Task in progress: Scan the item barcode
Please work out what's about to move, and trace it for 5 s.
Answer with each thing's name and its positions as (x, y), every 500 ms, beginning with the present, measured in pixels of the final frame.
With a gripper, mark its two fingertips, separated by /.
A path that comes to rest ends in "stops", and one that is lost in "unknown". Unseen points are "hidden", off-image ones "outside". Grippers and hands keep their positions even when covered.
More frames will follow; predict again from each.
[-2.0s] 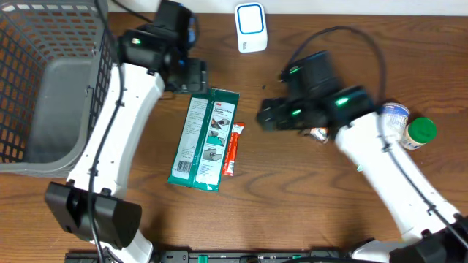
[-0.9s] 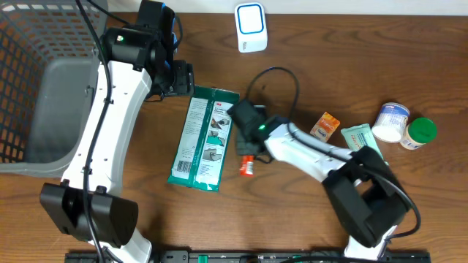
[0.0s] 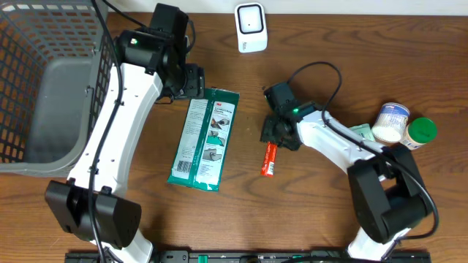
red stick sachet: (273, 150) (271, 148) (271, 140) (271, 139) (270, 139) (262, 140) (255, 141) (250, 141) hidden (252, 140) (253, 140)
robot's left gripper: (167, 93)/(197, 91) (167, 101)/(197, 100) (210, 97)/(234, 101) (256, 112)/(278, 123) (264, 124)/(287, 135) (247, 125)/(260, 129) (234, 109)/(253, 112) (239, 149)/(240, 150) (261, 168)/(262, 168) (288, 139)/(290, 140) (259, 150)/(260, 151)
robot's right gripper: (266, 138)/(281, 142) (275, 139)/(275, 139) (292, 118)/(299, 123) (314, 107)/(331, 117) (344, 109)/(363, 121) (343, 110)/(364, 122) (342, 110)/(364, 123) (342, 112)/(364, 126) stops

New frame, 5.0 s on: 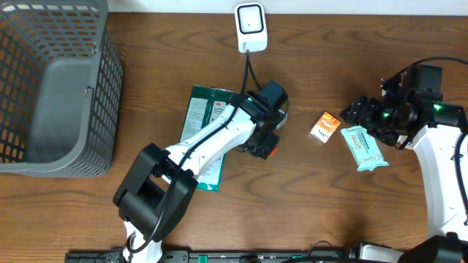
red stick sachet: (253, 140) hidden (261, 133) (261, 132) (261, 131) (263, 133) (264, 134) hidden (247, 131) (247, 131) (255, 131)
robot's left gripper: (259, 150)/(260, 151) (265, 151)/(266, 151) (285, 120)/(287, 121) (235, 126)/(249, 138) (246, 127)/(262, 143) (249, 134)/(253, 137) (254, 137)/(255, 138) (250, 112)/(251, 112) (249, 117)/(251, 118) (239, 133)/(260, 142) (251, 135)/(256, 137)
robot's right gripper: (342, 113)/(366, 128) (342, 113)/(366, 127) (342, 113)/(367, 128) (343, 112)/(368, 127) (342, 111)/(369, 127) (342, 111)/(369, 127) (341, 110)/(370, 128) (328, 104)/(353, 119) (307, 113)/(320, 126) (293, 126)/(315, 137) (295, 126)/(318, 137)

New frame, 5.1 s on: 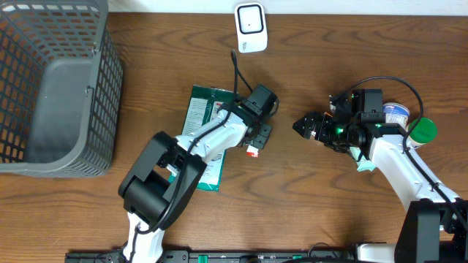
red stick sachet: (257, 131) (260, 129) (258, 123) (260, 114) (262, 114) (264, 124) (266, 137) (266, 141) (265, 143) (268, 105) (262, 88)
robot's left gripper: (250, 135)/(259, 138) (255, 135)/(260, 137) (254, 134)/(255, 134) (256, 110)/(258, 110) (265, 111)/(266, 112) (266, 111)/(267, 112) (221, 102)/(225, 102) (197, 106)/(213, 104) (194, 106)/(216, 104) (220, 96)/(243, 96) (244, 90)/(266, 93)
robot's right gripper: (295, 126)/(318, 137) (295, 126)/(319, 137) (306, 118)/(321, 130) (306, 110)/(313, 122) (276, 98)/(284, 106) (271, 111)/(272, 113) (273, 129)/(287, 130) (263, 139)/(276, 132) (270, 150)/(270, 150) (272, 115)/(272, 115) (261, 100)/(261, 100)

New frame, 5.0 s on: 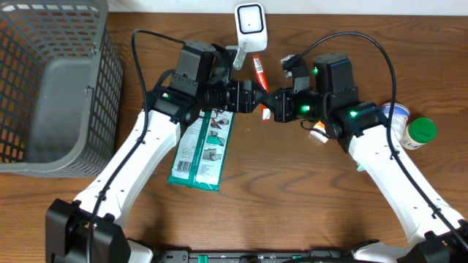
red stick sachet: (262, 88) (257, 86) (249, 80) (233, 69) hidden (240, 30) (241, 32) (239, 30) hidden hidden hidden
robot's left gripper: (244, 90)/(266, 93) (252, 81)/(263, 83) (258, 80)/(259, 80) (236, 75)/(238, 76) (227, 11)/(228, 12) (237, 18)/(238, 19) (241, 27)/(241, 29) (237, 21)/(237, 22) (235, 21)/(235, 22) (256, 41)/(257, 42) (305, 105)/(307, 105)
robot's right gripper: (261, 100)/(261, 100) (252, 98)/(252, 98) (250, 95)/(255, 95) (296, 82)/(305, 85) (337, 75)/(360, 91) (340, 76)/(365, 93) (340, 76)/(365, 93) (340, 76)/(365, 93) (340, 76)/(365, 93) (341, 76)/(365, 93) (343, 73)/(369, 90)

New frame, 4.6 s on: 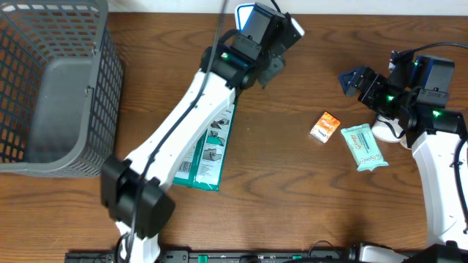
red stick sachet: hidden (337, 120) (344, 127) (336, 133) stops
green and white 3M packet: (204, 139) (204, 139) (204, 139) (204, 139) (204, 139) (204, 139) (208, 138) (211, 137) (220, 137) (237, 132) (260, 104)
robot's left gripper: (270, 51)/(271, 53) (314, 111)/(315, 111) (351, 127)/(373, 140) (301, 91)/(328, 102) (170, 93)/(188, 91) (170, 124)/(181, 123) (172, 135)/(183, 134) (177, 138)/(188, 136) (188, 140)/(199, 140) (191, 136)/(206, 134) (153, 83)/(176, 78)
robot's right gripper: (341, 76)/(365, 93) (345, 72)/(371, 89) (395, 96)/(413, 122) (391, 100)/(410, 124) (305, 109)/(331, 120) (243, 133)/(270, 137) (222, 138)/(238, 142) (210, 148)/(223, 149) (216, 142)/(222, 143) (236, 138)/(236, 138) (258, 115)/(258, 115)

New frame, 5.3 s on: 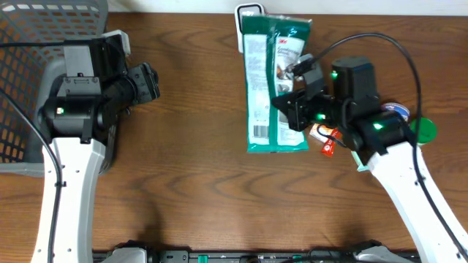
green and white 3M packet: (276, 84) (286, 55) (297, 26) hidden hidden (263, 0) (253, 3) (239, 7) (230, 11) stops
robot's left gripper: (132, 81)/(156, 75) (134, 90)/(165, 82) stops
robot's right gripper: (275, 100)/(275, 100) (282, 86)/(282, 86) (307, 52)/(307, 52) (291, 10)/(291, 10) outside outside (246, 3)/(246, 3) (230, 7)/(230, 7) (230, 20)/(230, 20) stops

